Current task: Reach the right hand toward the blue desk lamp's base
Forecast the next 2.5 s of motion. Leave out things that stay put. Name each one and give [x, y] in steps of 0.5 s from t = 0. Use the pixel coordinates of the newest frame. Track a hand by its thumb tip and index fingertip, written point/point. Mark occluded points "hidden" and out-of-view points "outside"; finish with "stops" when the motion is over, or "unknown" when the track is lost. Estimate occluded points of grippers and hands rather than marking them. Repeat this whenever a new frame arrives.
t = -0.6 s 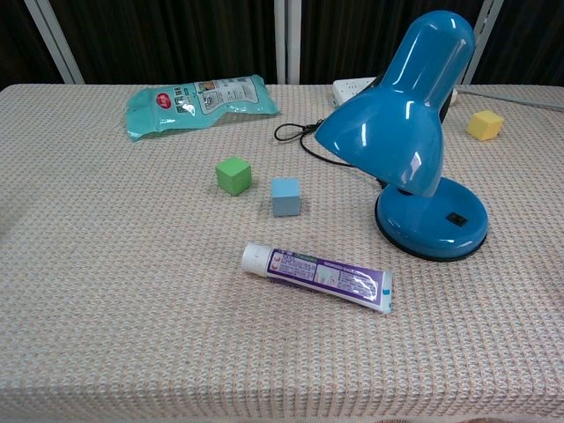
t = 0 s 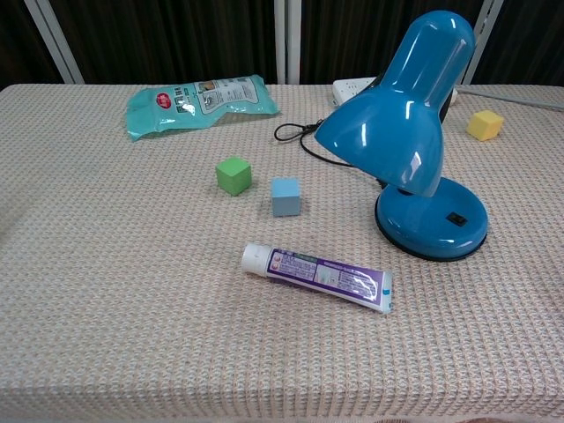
robot hand: outside outside [520, 227]/[466, 204] [508, 238]/[453, 215] [516, 246]/[458, 219] [520, 251]/[461, 222]

